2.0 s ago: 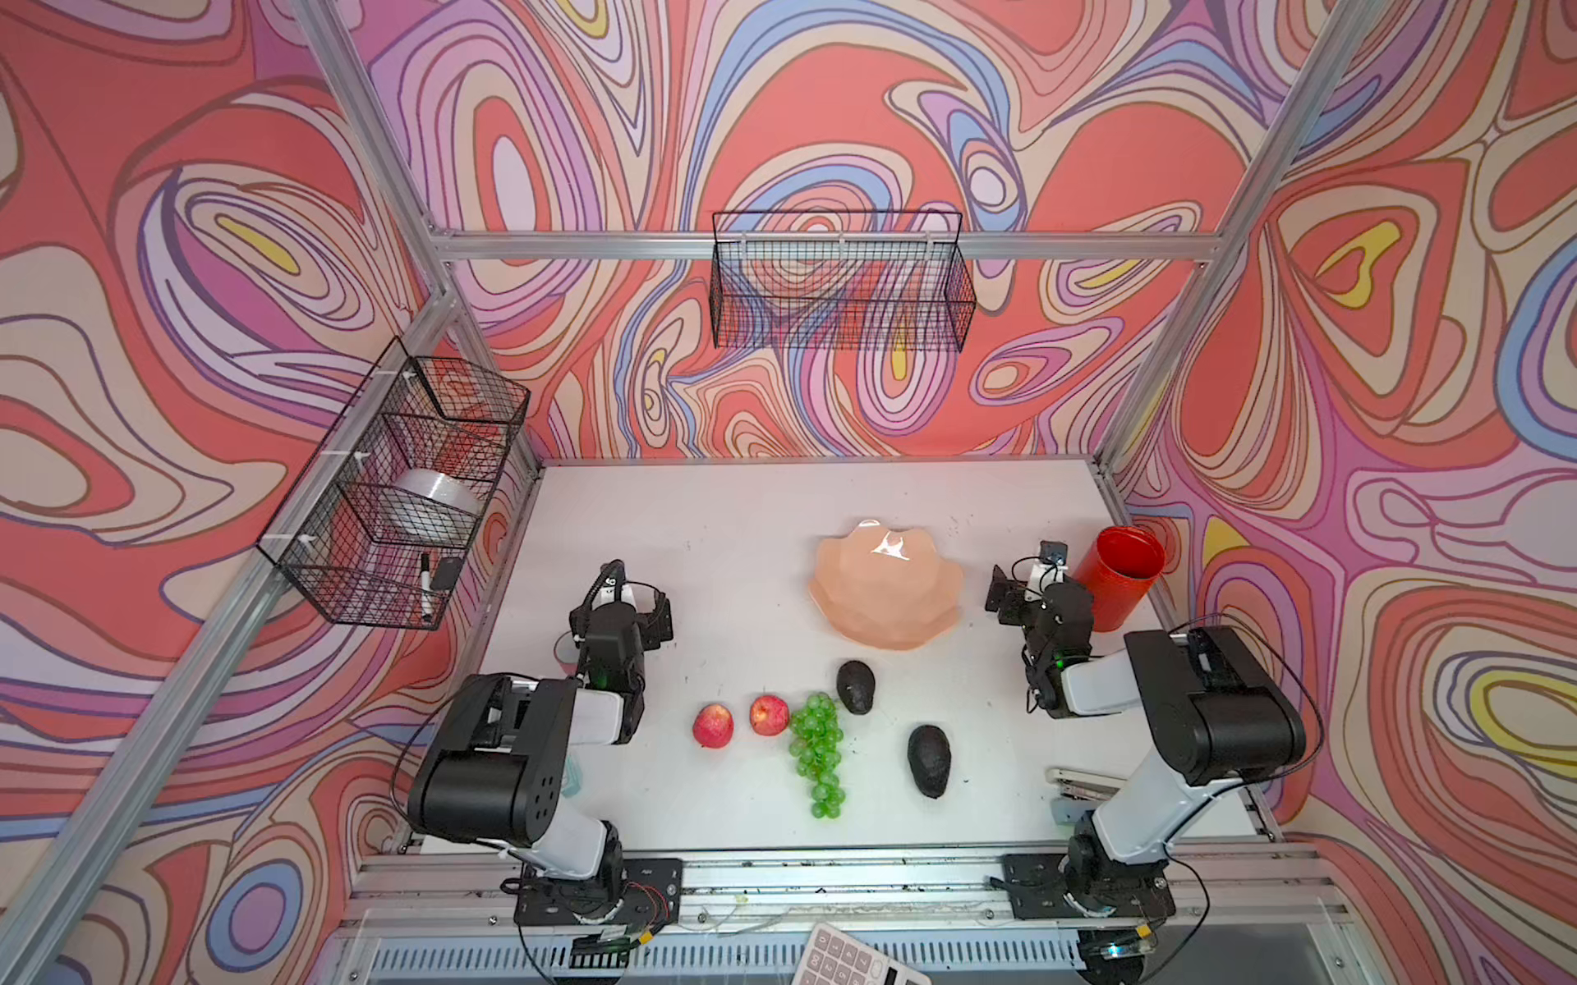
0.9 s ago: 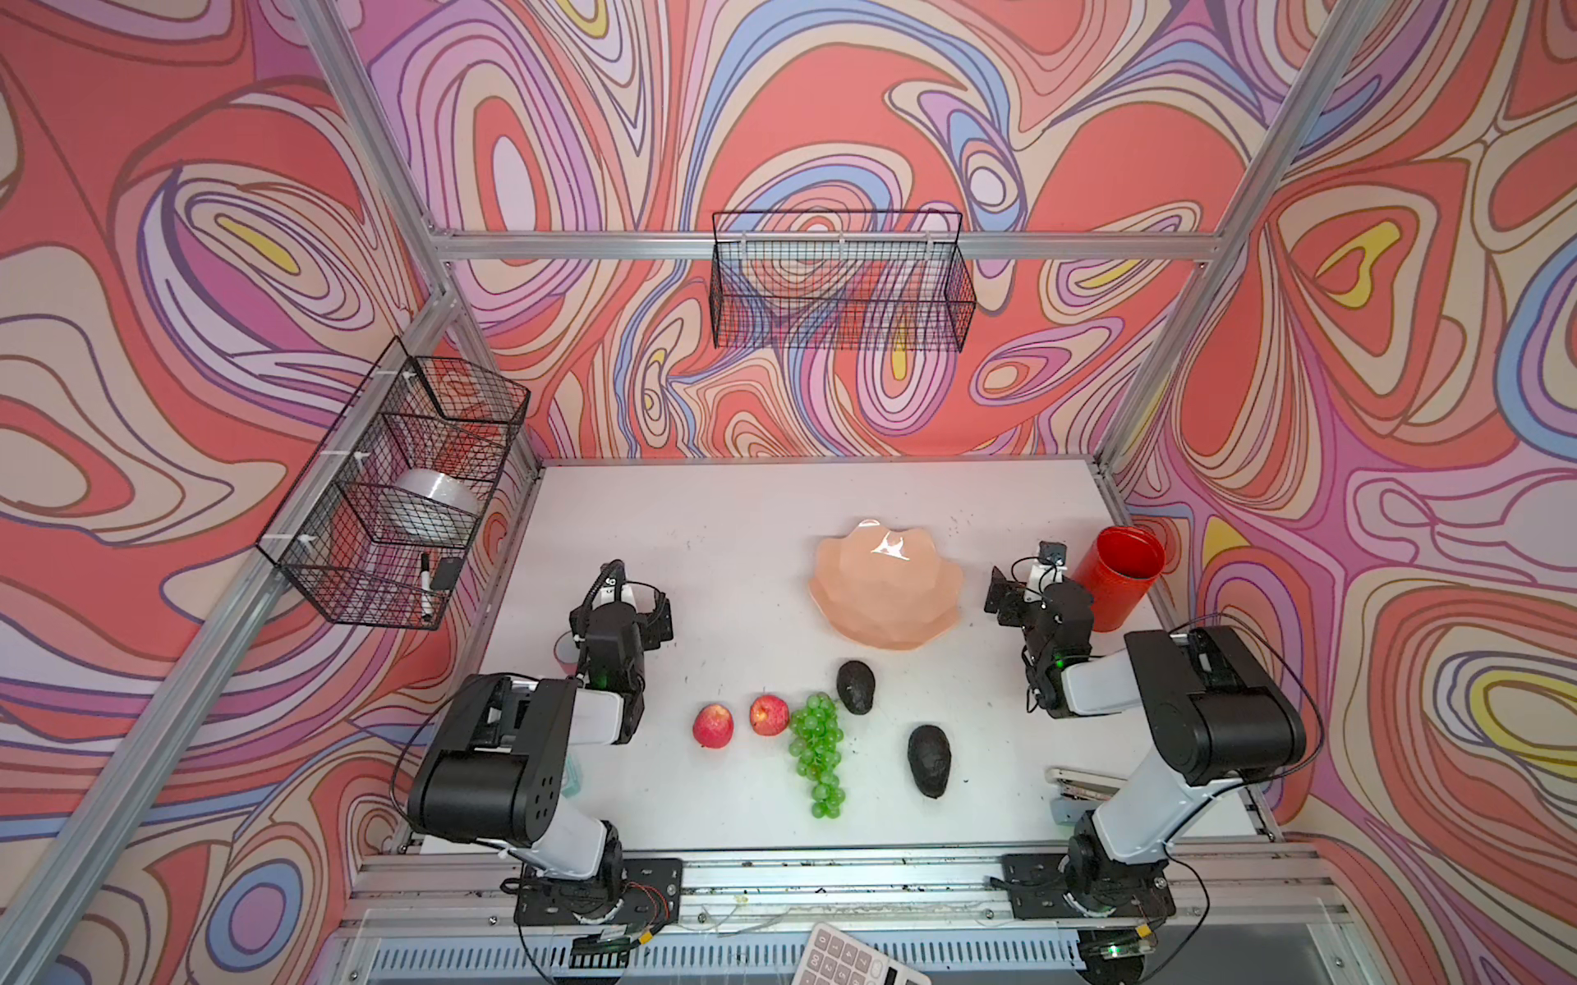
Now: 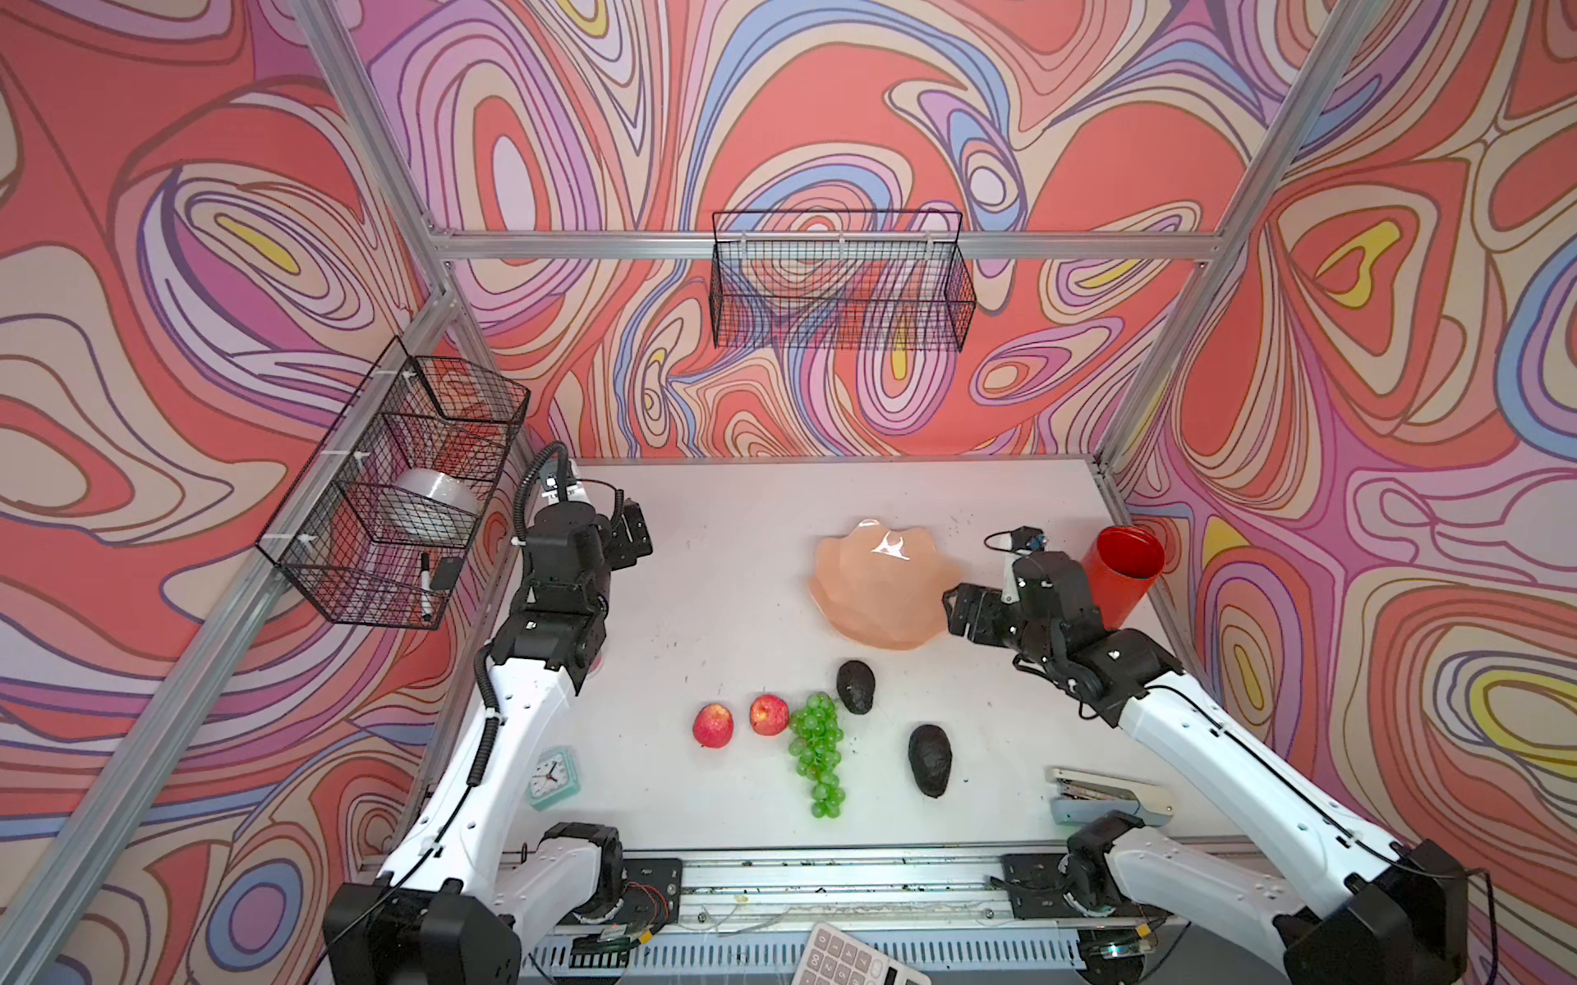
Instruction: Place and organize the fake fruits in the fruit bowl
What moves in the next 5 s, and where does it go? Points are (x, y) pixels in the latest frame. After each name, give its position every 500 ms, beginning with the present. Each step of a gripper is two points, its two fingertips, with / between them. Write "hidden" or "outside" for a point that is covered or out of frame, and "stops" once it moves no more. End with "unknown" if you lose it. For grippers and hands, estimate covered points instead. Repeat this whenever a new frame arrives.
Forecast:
large dark avocado: (929, 758) (929, 758) (926, 758) (914, 670) (882, 580) stops
robot's left gripper: (559, 520)/(629, 504) (566, 533)/(634, 516) (567, 535)/(635, 519) (568, 535)/(636, 519) (565, 538)/(633, 521) (563, 537)/(631, 520) (563, 541)/(632, 524) (594, 618)/(655, 600) (667, 721)/(724, 709) (681, 728)/(738, 717) (693, 728)/(728, 722)
robot's right gripper: (946, 597)/(999, 606) (904, 737)/(961, 742) (905, 744)/(941, 750) (897, 630)/(935, 634) (857, 567)/(889, 565) (850, 577)/(880, 575) (845, 574)/(884, 571) (855, 534)/(904, 534) (883, 535)/(939, 538) (890, 548)/(947, 551) (893, 553)/(950, 556)

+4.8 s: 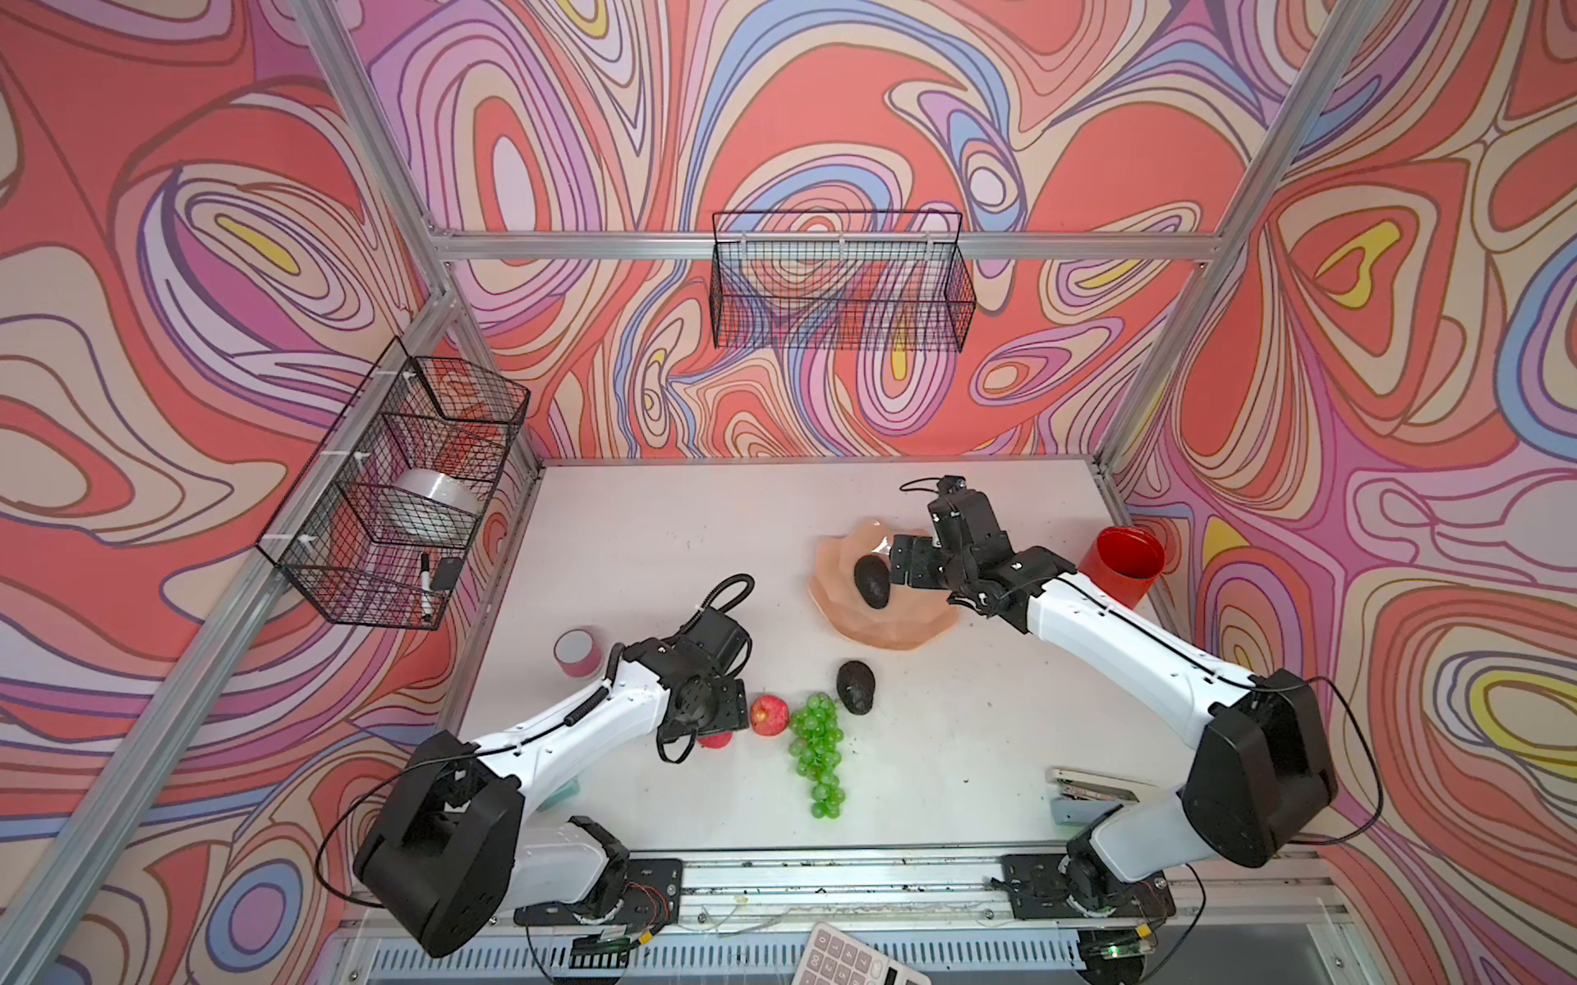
red apple: (712, 724) (710, 712) (788, 597) (850, 588) (856, 599) (860, 606) (888, 595) (906, 593) (904, 603) hidden hidden
robot's left gripper: (688, 726)/(737, 716) (697, 707)/(722, 704) (780, 580)/(805, 579) (845, 582)/(869, 584) (852, 601)/(876, 603) (848, 605)/(881, 606) (834, 561)/(880, 559) (671, 555)/(726, 537) (626, 581)/(682, 556) (621, 588)/(677, 562) (618, 591)/(674, 564)
robot's right gripper: (892, 553)/(949, 556) (895, 550)/(953, 554) (923, 561)/(982, 568) (939, 591)/(999, 601) (938, 593)/(998, 603) (937, 598)/(996, 607) (913, 628)/(970, 630) (843, 688)/(898, 683) (837, 681)/(875, 678) (873, 649)/(902, 648) (875, 595)/(902, 593)

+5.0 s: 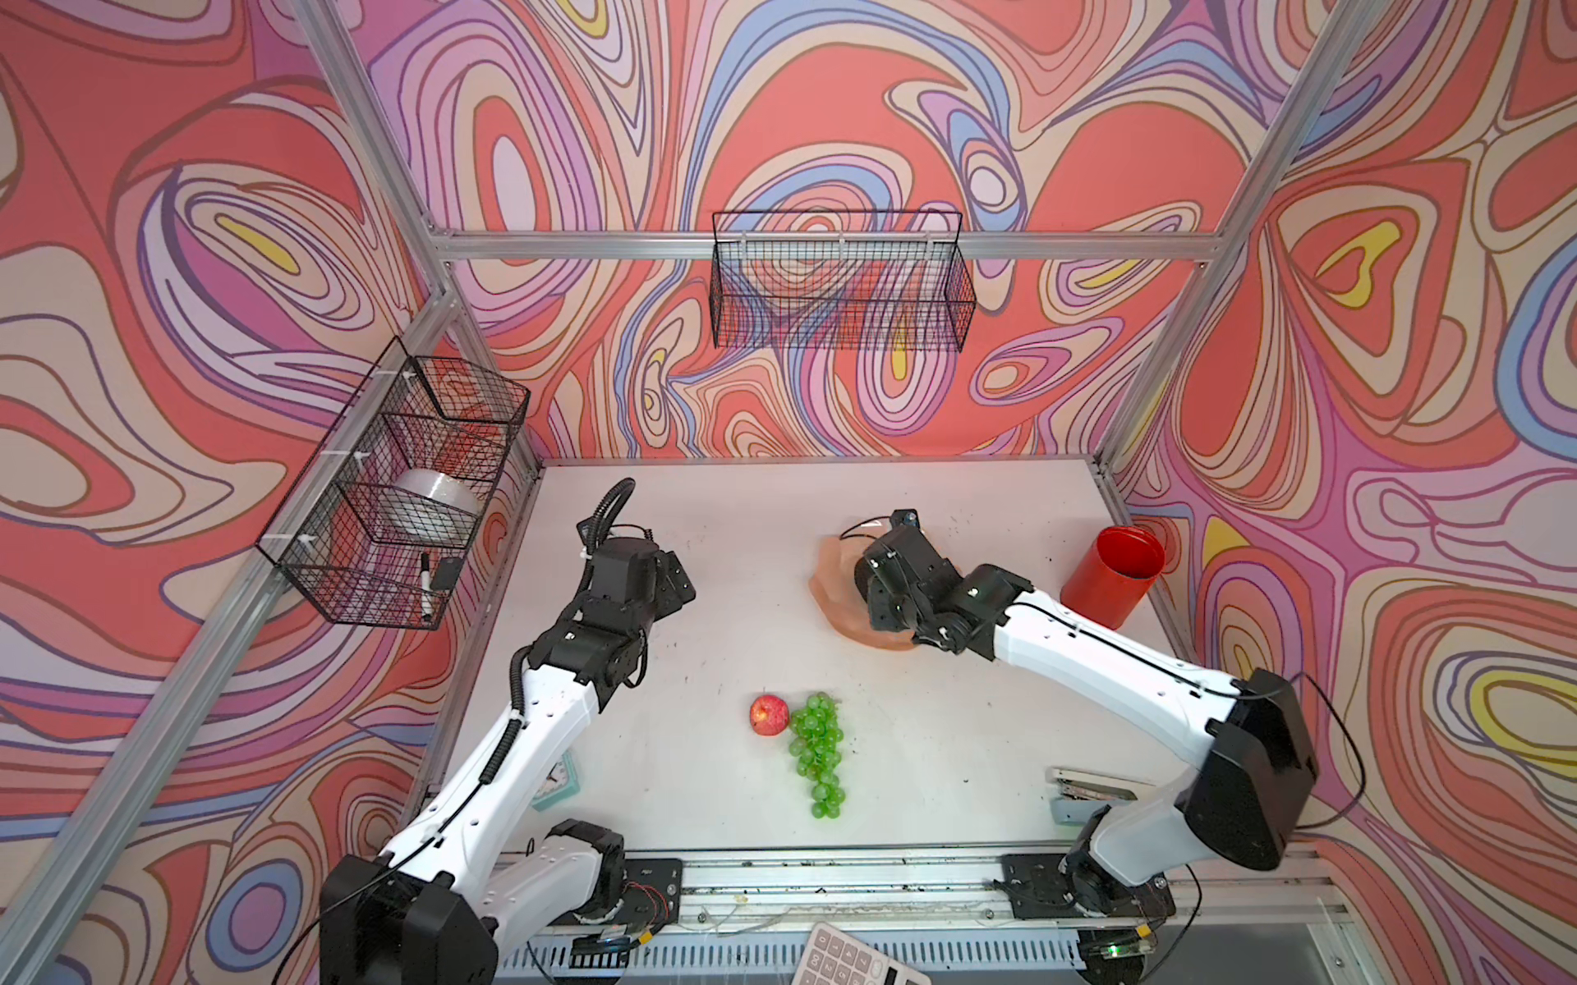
red apple: (769, 714) (769, 714) (769, 714) (769, 714) (769, 714) (769, 714) (765, 715) (771, 681) (781, 645) hidden (874, 610)
robot's left gripper: (618, 591)/(674, 564) (611, 609)/(667, 581) (613, 615)/(668, 587) (629, 621)/(682, 594) (694, 686)/(745, 676) (724, 713)/(776, 707) (736, 712)/(785, 707) (749, 702)/(774, 699) (821, 591)/(847, 591) (871, 598)/(895, 600) (871, 600)/(896, 602)
robot's right gripper: (875, 595)/(902, 593) (848, 595)/(872, 588) (842, 599)/(869, 590) (836, 596)/(874, 585) (848, 528)/(905, 521) (870, 559)/(929, 554) (880, 560)/(941, 556) (885, 560)/(947, 557) (919, 560)/(980, 565) (948, 571)/(1007, 583) (948, 571)/(1006, 583)

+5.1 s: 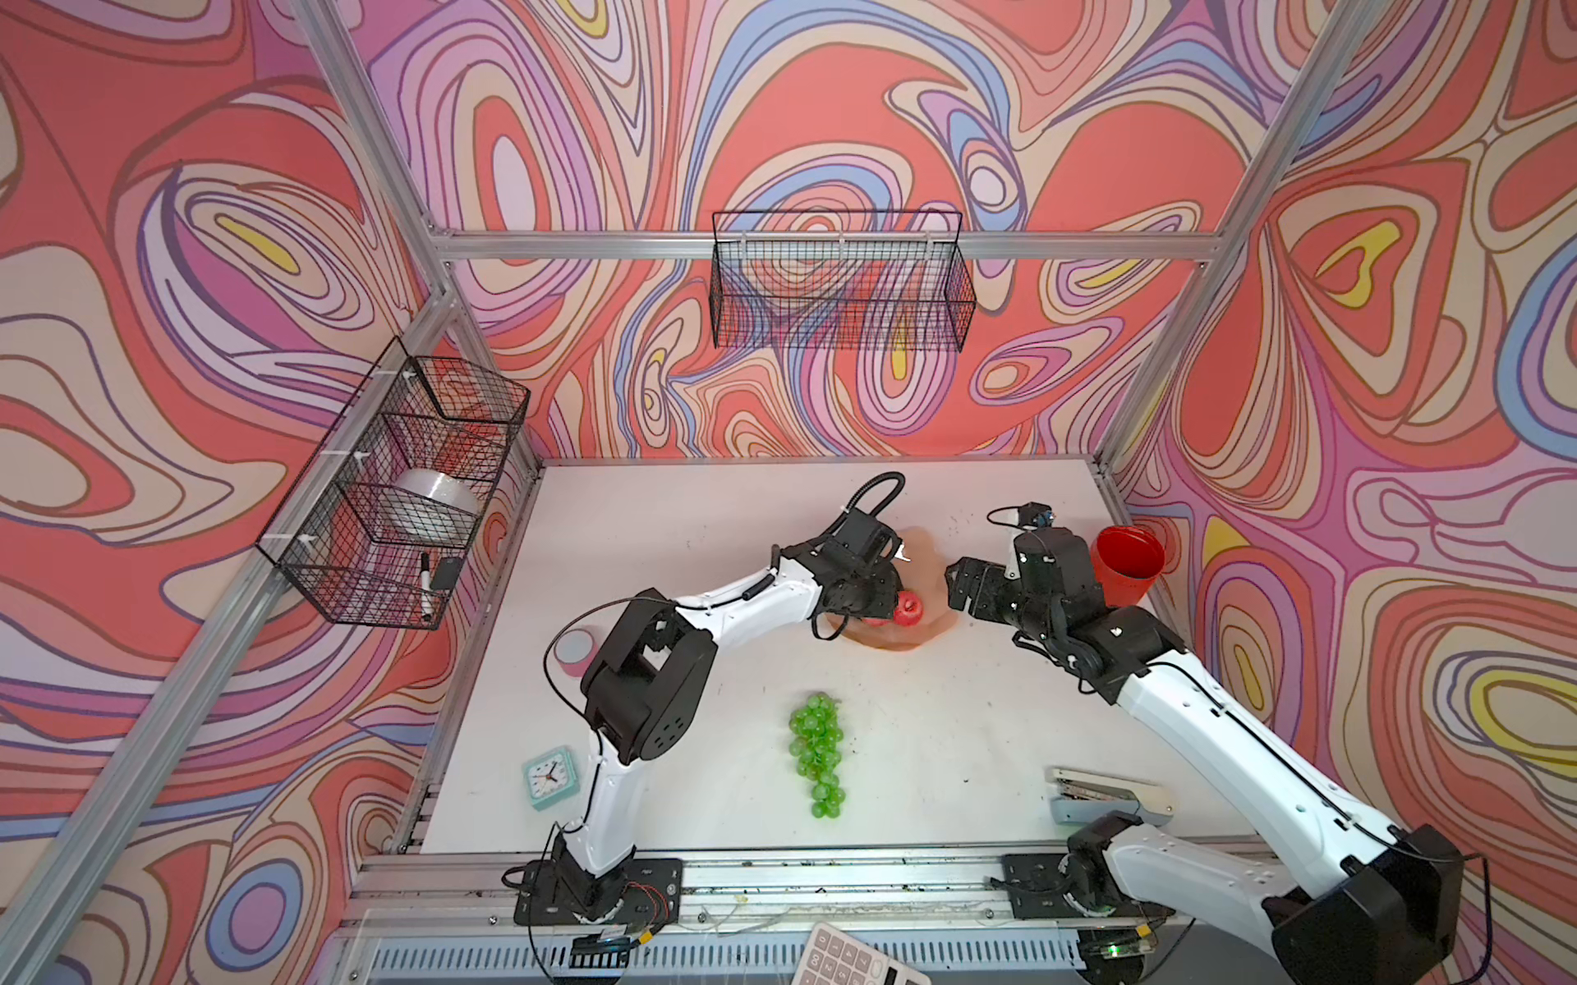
green grape bunch: (818, 751) (818, 751) (818, 751) (818, 751) (818, 751) (820, 755) (825, 754) (882, 609) (929, 563) (928, 570) (921, 575)
robot's left gripper: (871, 601)/(897, 602) (867, 600)/(905, 602) (857, 563)/(902, 566) (682, 534)/(741, 519) (618, 561)/(676, 533) (613, 573)/(670, 544) stops
robot's right gripper: (948, 571)/(1006, 583) (949, 572)/(1007, 584) (946, 582)/(1002, 591) (845, 681)/(901, 668) (792, 728)/(850, 710) (787, 740)/(835, 726) (800, 724)/(827, 716) (868, 591)/(894, 590) (918, 526)/(943, 524) (910, 553)/(932, 548) (900, 553)/(929, 547)

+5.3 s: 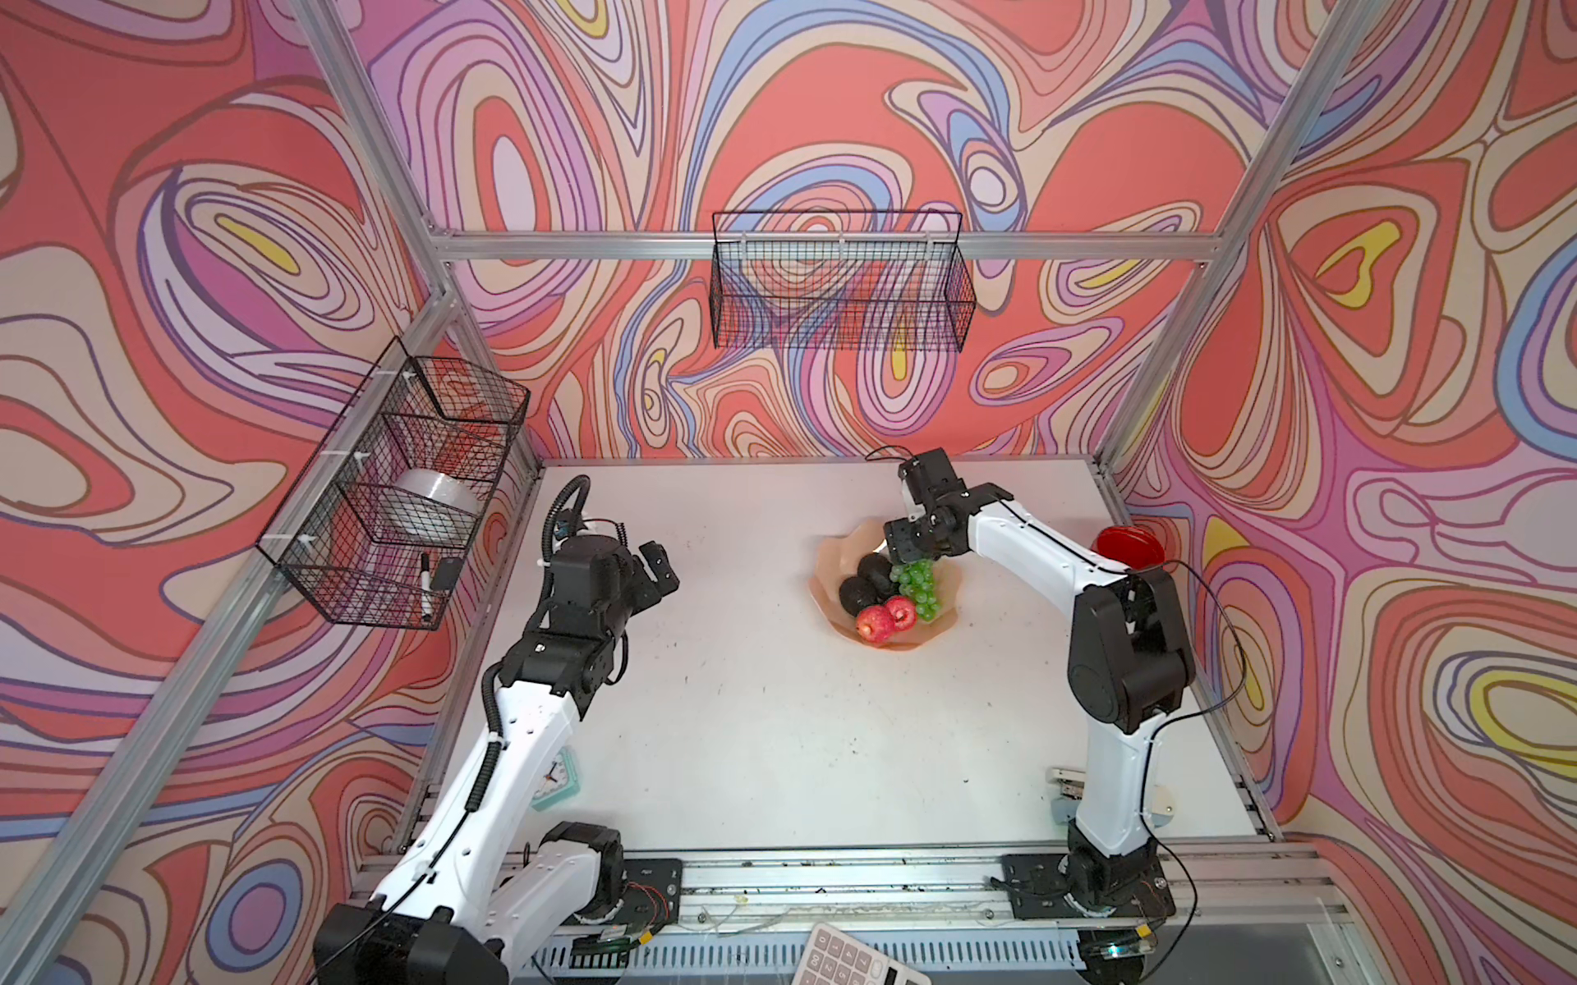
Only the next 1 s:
robot's left gripper: (602, 580)/(660, 551) (586, 583)/(649, 563) (580, 632)/(643, 620)
robot's right gripper: (893, 548)/(934, 539) (944, 516)/(1004, 514) (994, 572)/(1053, 578)

